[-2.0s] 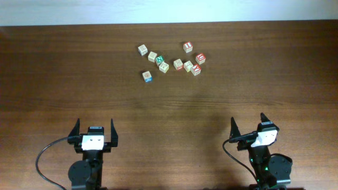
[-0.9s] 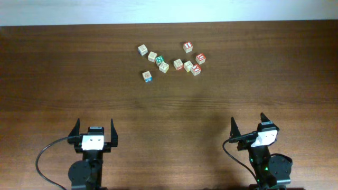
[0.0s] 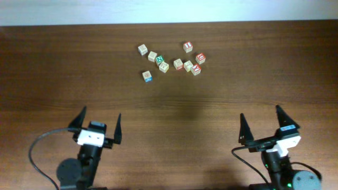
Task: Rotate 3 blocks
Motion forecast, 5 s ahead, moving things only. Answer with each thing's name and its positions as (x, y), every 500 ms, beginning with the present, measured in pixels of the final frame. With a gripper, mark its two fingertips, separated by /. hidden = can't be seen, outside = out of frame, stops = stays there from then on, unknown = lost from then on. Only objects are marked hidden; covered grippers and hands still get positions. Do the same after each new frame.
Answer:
wooden block with red Y: (196, 70) (196, 70) (196, 70) (197, 72) (199, 77) (200, 83) (202, 89) (199, 97) (199, 100) stops
left gripper: (86, 107)/(120, 113) (98, 70)/(122, 79) (120, 55)/(130, 62) (128, 49)/(133, 55) stops
right gripper: (241, 113)/(277, 105) (227, 85)/(257, 77) (200, 71)/(217, 67) (191, 69)/(202, 68) (194, 77)/(204, 75) (195, 82)/(206, 81) (196, 88)/(208, 88) (194, 96)/(205, 96) (186, 78)/(198, 79) (183, 65)/(194, 67) (183, 67)/(194, 68)

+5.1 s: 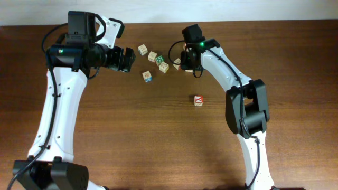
cream wooden block: (189, 68) (191, 84) (188, 102) (189, 102) (189, 102) (189, 102) (189, 102) (189, 102) (190, 102) (191, 102) (193, 101)
wooden block with red side: (178, 64) (178, 64) hidden hidden hidden hidden (173, 103) (175, 104) (179, 105) (182, 106) (185, 104)
right gripper: (183, 68)/(194, 68) (186, 82)/(197, 83) (181, 97)/(193, 97) (178, 86)/(191, 85) (173, 69)/(183, 65) (171, 82)/(181, 79) (168, 96)/(179, 93) (169, 103)/(177, 101) (171, 107)/(177, 105) (173, 108)/(177, 107) (177, 102)/(181, 102)

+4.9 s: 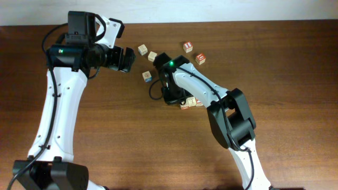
left gripper: (128, 49)/(133, 55) (128, 49)/(133, 55) (128, 49)/(133, 55) (135, 54)/(138, 60) (163, 79)/(161, 82) (171, 86)/(170, 88) (168, 89)/(167, 92) (171, 93)/(170, 95) (177, 98)/(176, 100) (178, 101)/(177, 104) (177, 105)/(176, 107)
right gripper: (176, 103)/(180, 103) (181, 98)/(185, 98) (190, 83)/(194, 84) (237, 82)/(237, 85) (228, 95)/(228, 97) (211, 100)/(211, 102) (203, 101)/(204, 103) stops

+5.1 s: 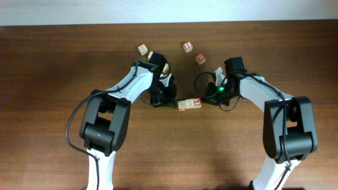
wooden block with red Y: (197, 103) (197, 104) (198, 104) (199, 104) (198, 104) (197, 103) (197, 102) (192, 99) (181, 99) (181, 100) (183, 102)
cream wooden block: (190, 104) (190, 103) (190, 103) (191, 103) (190, 103) (189, 103) (189, 102) (185, 101) (180, 102) (181, 104) (183, 105)
right gripper: (202, 100)/(202, 102) (202, 101)/(203, 103) (206, 100)/(206, 103) (207, 101)/(207, 103) (204, 101)/(204, 103) (202, 100)/(203, 102) (201, 100)/(202, 102) (196, 96)/(196, 98) (181, 96)/(181, 98) stops

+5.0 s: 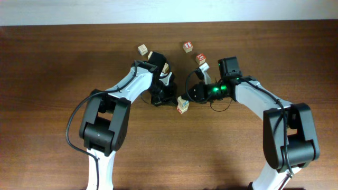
left gripper: (177, 104)/(176, 106) (160, 81)/(161, 87) (142, 58)/(145, 69) (128, 40)/(132, 54) (127, 40)/(132, 54) (127, 40)/(132, 54) (127, 40)/(132, 54) (127, 40)/(132, 54) (125, 52)/(129, 65) (120, 68)/(126, 80) (106, 88)/(123, 97)
right gripper: (182, 96)/(182, 98) (198, 88)/(200, 92) (214, 81)/(218, 85) (235, 82)/(243, 88) (263, 107)/(289, 113) (260, 95)/(301, 90) (246, 106)/(283, 100) (233, 117)/(264, 110) (230, 119)/(260, 112) stops

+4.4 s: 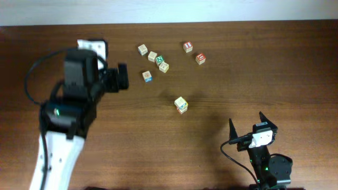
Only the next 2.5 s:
left gripper: (123, 64)/(127, 77) (108, 84)/(123, 93) (94, 105)/(120, 110) (85, 117)/(118, 120) stops

